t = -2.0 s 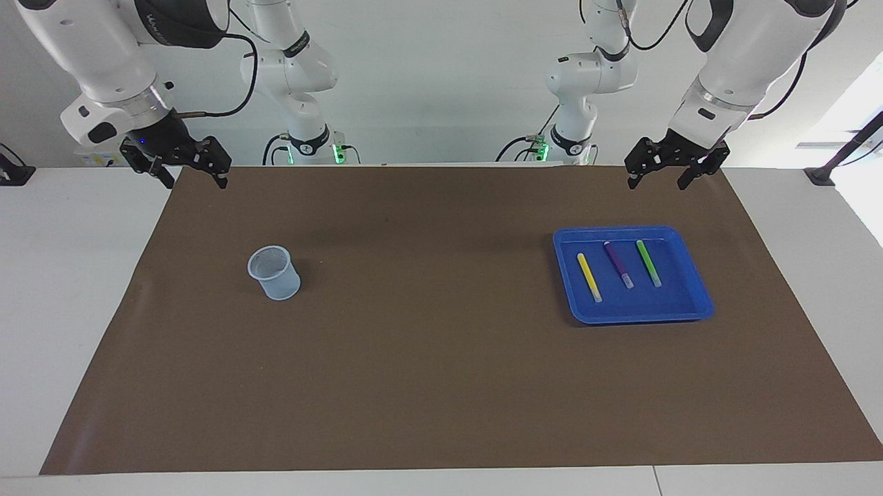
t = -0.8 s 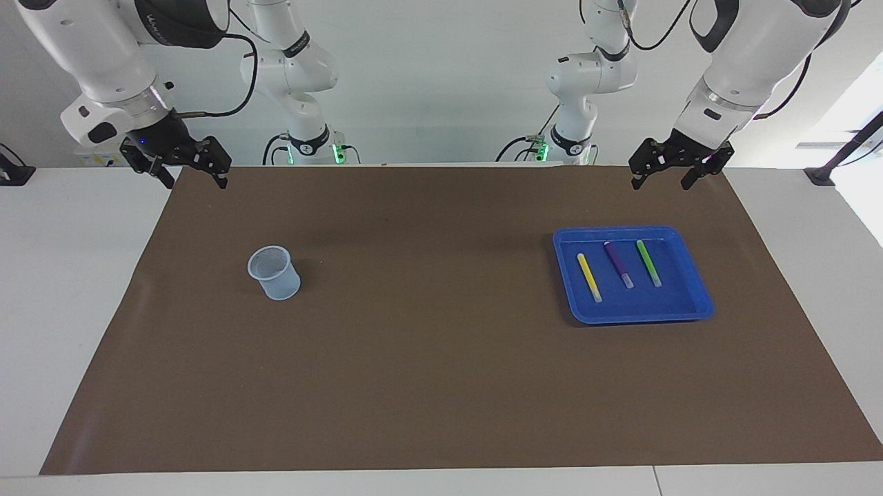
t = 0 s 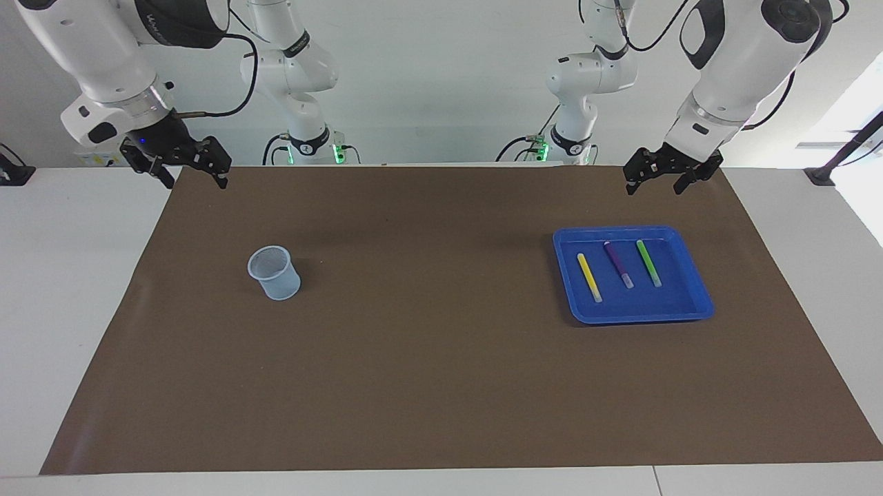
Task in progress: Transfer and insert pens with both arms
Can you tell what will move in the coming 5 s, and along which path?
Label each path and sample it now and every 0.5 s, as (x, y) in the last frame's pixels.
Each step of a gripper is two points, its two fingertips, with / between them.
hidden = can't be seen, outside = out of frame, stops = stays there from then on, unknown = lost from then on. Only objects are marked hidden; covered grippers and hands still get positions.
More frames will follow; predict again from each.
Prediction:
green pen: (648, 263) (648, 263) (648, 263) (648, 263) (648, 263) (648, 263) (649, 263) (646, 261) (626, 248) (599, 234) (526, 218)
robot's left gripper: (632, 191)/(676, 190) (662, 213)/(702, 211) (648, 251)/(684, 252) (646, 267)/(680, 268) (637, 271)/(666, 273) (639, 272)/(662, 273) (647, 273)/(656, 274) (649, 273)/(655, 274) (648, 267)/(654, 266) (598, 246)/(602, 242) (515, 226)/(516, 220)
robot's right gripper: (173, 185)/(222, 185) (173, 185)/(222, 185) (173, 185)/(222, 185) (173, 185)/(222, 185) (173, 185)/(222, 185) (172, 185)/(221, 185) (177, 187)/(227, 184) (196, 189)/(243, 181) (235, 196)/(274, 182) (276, 192)/(306, 172) (322, 188)/(345, 164)

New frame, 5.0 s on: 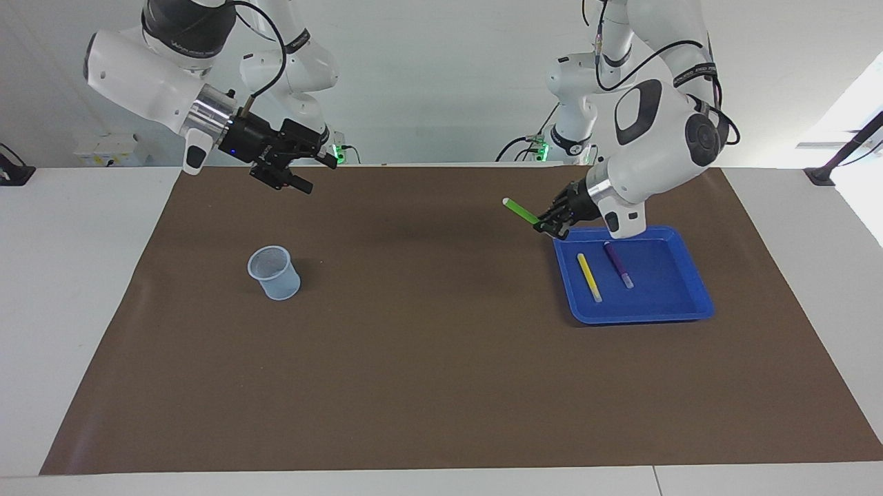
green pen: (531, 218) (454, 215) (437, 211) (431, 209) (429, 209) (429, 209) (420, 208) (361, 210) (267, 231) (256, 255) (264, 265)
robot's left gripper: (520, 227)/(521, 220) (463, 226)/(463, 219) (444, 222)/(443, 215) (436, 219)/(436, 212) (435, 219)/(435, 212) (436, 219)/(436, 212) (437, 222)/(436, 207) (469, 240)/(466, 203) (518, 247)/(527, 217) (591, 252)/(612, 231) (618, 264)/(653, 258)
robot's right gripper: (321, 188)/(344, 164) (372, 190)/(398, 169) (378, 202)/(401, 186) (397, 204)/(416, 191) (402, 203)/(416, 193) (406, 202)/(412, 198) (406, 202)/(411, 198) (332, 198)/(339, 194) (252, 225)/(261, 222) (250, 252)/(258, 249) (255, 257)/(262, 254)

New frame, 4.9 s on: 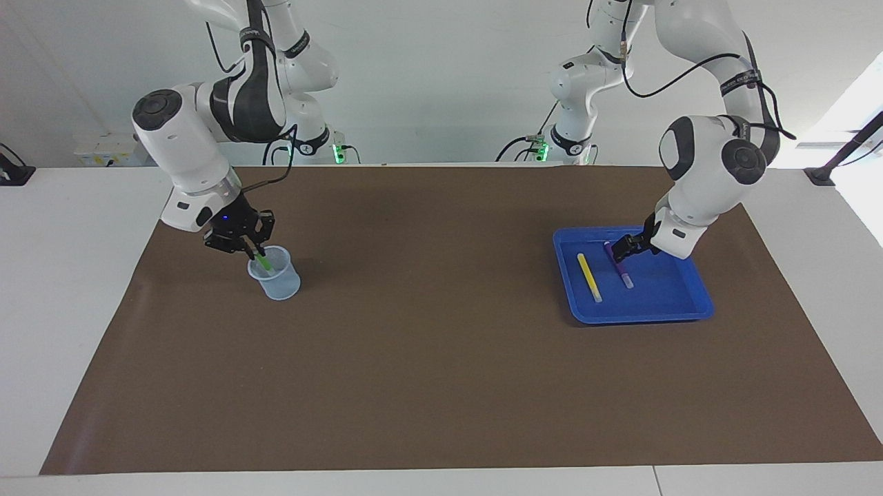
purple pen: (618, 265) (618, 265) (618, 265) (618, 265) (620, 265) (626, 258) (595, 240) (539, 225) (487, 216) (453, 209) (447, 210)
robot's left gripper: (617, 259)/(651, 250) (616, 271)/(650, 268) (611, 275)/(641, 272) (612, 277)/(634, 274) (621, 277)/(627, 276) (631, 273)/(637, 272) (601, 251)/(606, 248) (543, 233)/(544, 228) (483, 225)/(483, 219) (464, 222)/(463, 215) (457, 222)/(456, 216)
robot's right gripper: (254, 257)/(262, 254) (247, 251)/(266, 243) (287, 227)/(303, 216) (333, 209)/(345, 199) (368, 206)/(381, 194) (379, 207)/(392, 196) (389, 203)/(405, 191) (406, 198)/(425, 185) (414, 196)/(431, 183) (409, 201)/(426, 188) (418, 204)/(434, 193)

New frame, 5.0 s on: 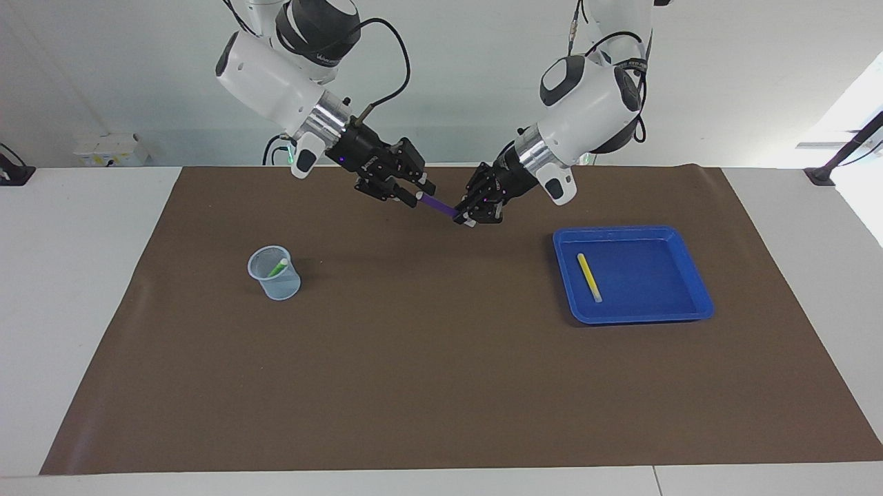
purple pen: (447, 209) (446, 211) (448, 212) (443, 211) (379, 212) (285, 225) (250, 246) (258, 258) (265, 262) (268, 268) (270, 274)
robot's left gripper: (457, 222)/(456, 216) (457, 222)/(456, 216) (458, 224)/(457, 218) (456, 223)/(455, 216) (475, 239)/(468, 205) (523, 248)/(527, 220) (561, 248)/(587, 233) (576, 261)/(610, 258) (577, 274)/(612, 274) (579, 279)/(609, 280) (584, 281)/(603, 282)
robot's right gripper: (417, 203)/(434, 192) (419, 204)/(434, 194) (423, 202)/(432, 197) (421, 200)/(427, 196) (381, 196)/(388, 193) (244, 215)/(252, 211) (236, 242)/(244, 239) (242, 248)/(249, 245) (236, 249)/(255, 242) (184, 211)/(233, 196) (188, 188)/(239, 179)

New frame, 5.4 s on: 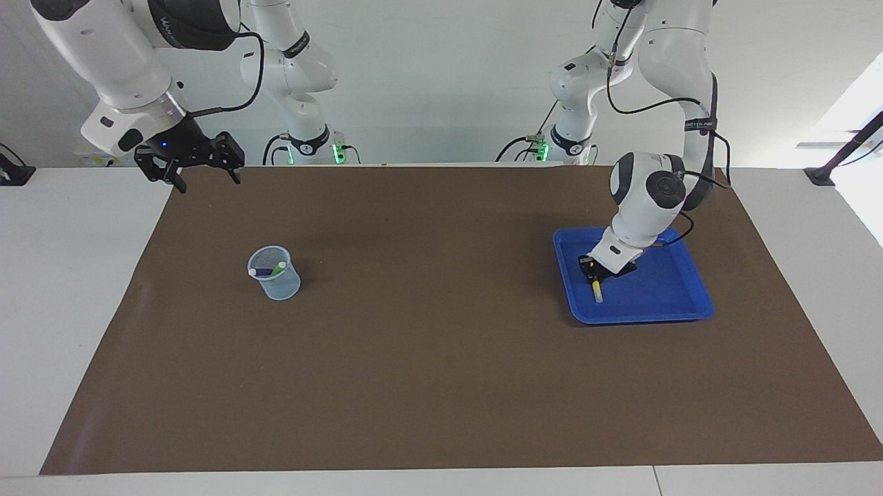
yellow pen: (593, 277) (598, 277) (611, 266) (579, 243) (533, 222) (483, 205) (437, 196) (419, 193) stops
robot's left gripper: (591, 283)/(597, 283) (595, 282)/(601, 283) (607, 271)/(614, 271) (586, 250)/(591, 247) (526, 224)/(527, 219) (475, 212)/(476, 206) (433, 204)/(433, 198) (421, 201)/(420, 195) stops
robot's right gripper: (186, 189)/(236, 181) (186, 191)/(237, 185) (185, 192)/(235, 185) (183, 191)/(234, 185) (197, 192)/(246, 184) (255, 187)/(290, 169) (322, 182)/(354, 167) (370, 187)/(401, 173) (383, 186)/(409, 173) (394, 188)/(413, 179) (400, 188)/(407, 185)

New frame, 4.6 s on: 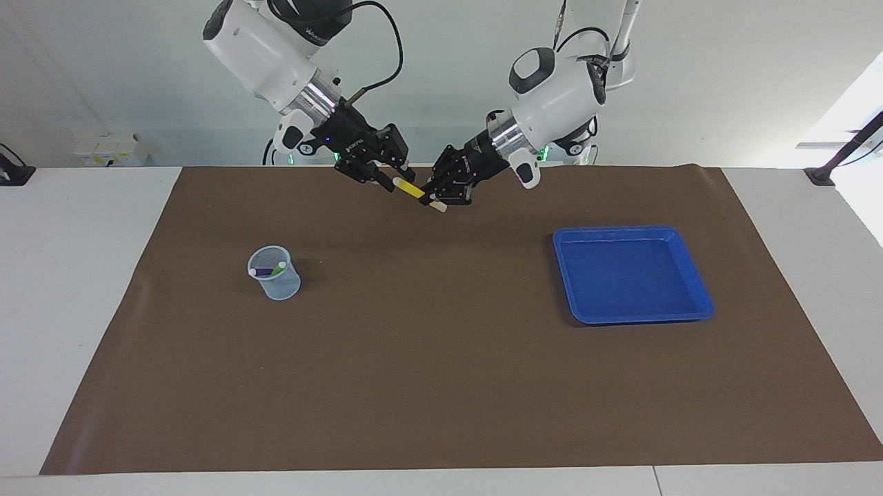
yellow pen: (419, 194) (419, 196) (377, 200) (327, 209) (260, 242) (264, 258) (272, 271) stops
robot's left gripper: (421, 203)/(420, 197) (421, 203)/(420, 197) (425, 208)/(419, 187) (462, 227)/(447, 192) (469, 231)/(453, 197) (465, 228)/(452, 196) (522, 239)/(525, 212) (619, 214)/(645, 201) (637, 172)/(682, 171) stops
robot's right gripper: (394, 188)/(413, 179) (400, 188)/(407, 185) (398, 188)/(404, 185) (313, 202)/(321, 199) (248, 237)/(256, 234) (255, 255)/(263, 252) (223, 238)/(257, 225) (199, 186)/(250, 173) (190, 186)/(240, 178) (191, 192)/(240, 186) (183, 190)/(233, 185)

